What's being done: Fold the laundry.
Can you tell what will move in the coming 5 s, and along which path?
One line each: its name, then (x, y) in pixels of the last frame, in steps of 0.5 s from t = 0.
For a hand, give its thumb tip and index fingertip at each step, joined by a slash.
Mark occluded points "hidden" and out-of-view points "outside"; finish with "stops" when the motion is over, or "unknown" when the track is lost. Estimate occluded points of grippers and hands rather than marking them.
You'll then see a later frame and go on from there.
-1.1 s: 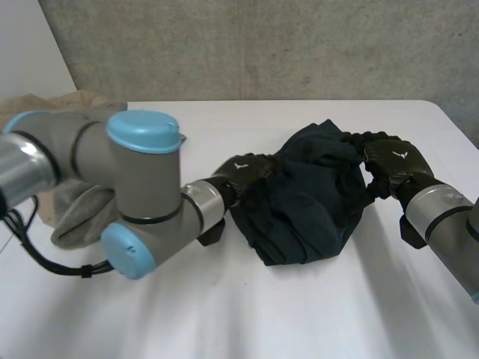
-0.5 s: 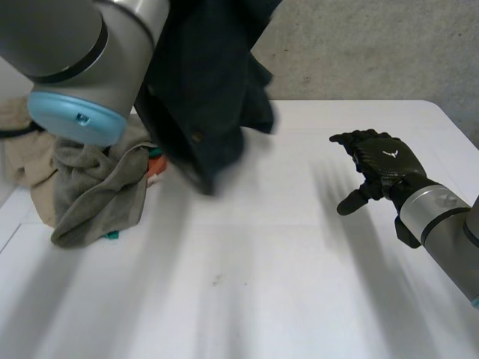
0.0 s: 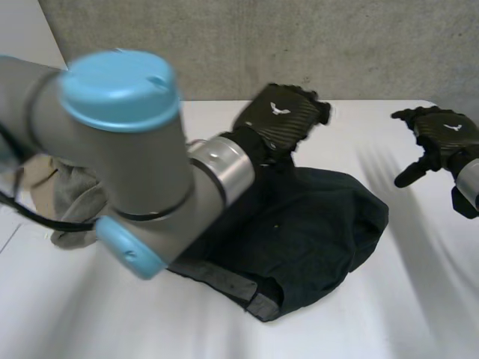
dark navy shorts: (259, 230) (259, 230) (254, 204) (235, 170) (224, 177) (223, 179) (226, 171) (225, 147) (231, 191) (234, 220) (239, 229)
left black-gloved robot hand: (289, 177)/(326, 120) (162, 190)/(191, 148) (194, 167)/(210, 150) (203, 167)/(224, 138) (206, 200)/(225, 161) (194, 230)/(203, 185) (204, 211)/(207, 184) outside (147, 93)/(160, 58) (167, 214)/(193, 165) (183, 319)/(208, 275)
right black-gloved robot hand: (397, 184)/(391, 116) (329, 209)/(314, 179) (335, 175)/(325, 152) (302, 110)/(286, 62) (287, 154)/(274, 101) (279, 211)/(274, 181) (298, 194)/(292, 175) outside (326, 119)/(309, 86) (337, 226)/(302, 184) (350, 277)/(317, 247)

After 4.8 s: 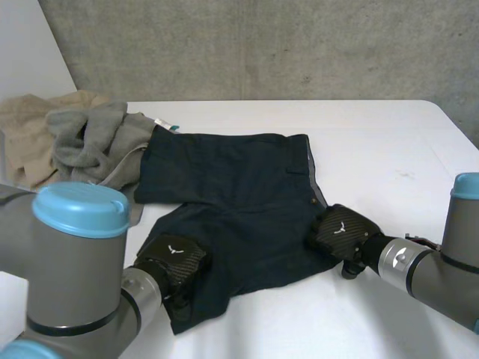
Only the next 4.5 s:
dark navy shorts: (234, 220) (245, 242) (257, 265) (248, 256) (249, 241) (248, 222) (246, 201) (245, 193) (268, 196) (303, 200)
left black-gloved robot hand: (184, 313)/(208, 266) (182, 329)/(207, 289) (180, 346)/(206, 311) (193, 310)/(209, 287) (191, 275)/(206, 253) (188, 231)/(201, 204) (185, 185)/(198, 154) (166, 174)/(177, 140) (150, 180)/(160, 143) (153, 179)/(163, 139)
right black-gloved robot hand: (347, 274)/(308, 242) (356, 280)/(329, 254) (365, 286)/(350, 265) (326, 251)/(309, 230) (318, 225)/(301, 203) (313, 204)/(296, 178) (308, 183)/(292, 153) (317, 200)/(299, 163) (358, 207)/(340, 172) (401, 178)/(388, 157)

